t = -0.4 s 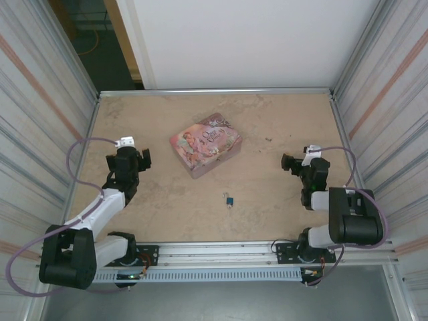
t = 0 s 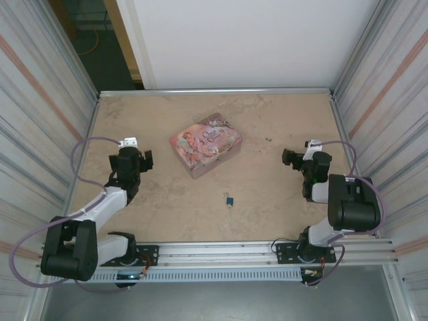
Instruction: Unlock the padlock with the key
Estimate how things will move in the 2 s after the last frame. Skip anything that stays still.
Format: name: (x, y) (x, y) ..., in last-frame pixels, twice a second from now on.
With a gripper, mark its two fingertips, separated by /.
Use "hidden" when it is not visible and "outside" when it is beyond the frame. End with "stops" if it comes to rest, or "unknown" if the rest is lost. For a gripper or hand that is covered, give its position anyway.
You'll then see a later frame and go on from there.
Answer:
robot's left gripper: (120, 155)/(144, 152) (126, 153)/(150, 152) stops

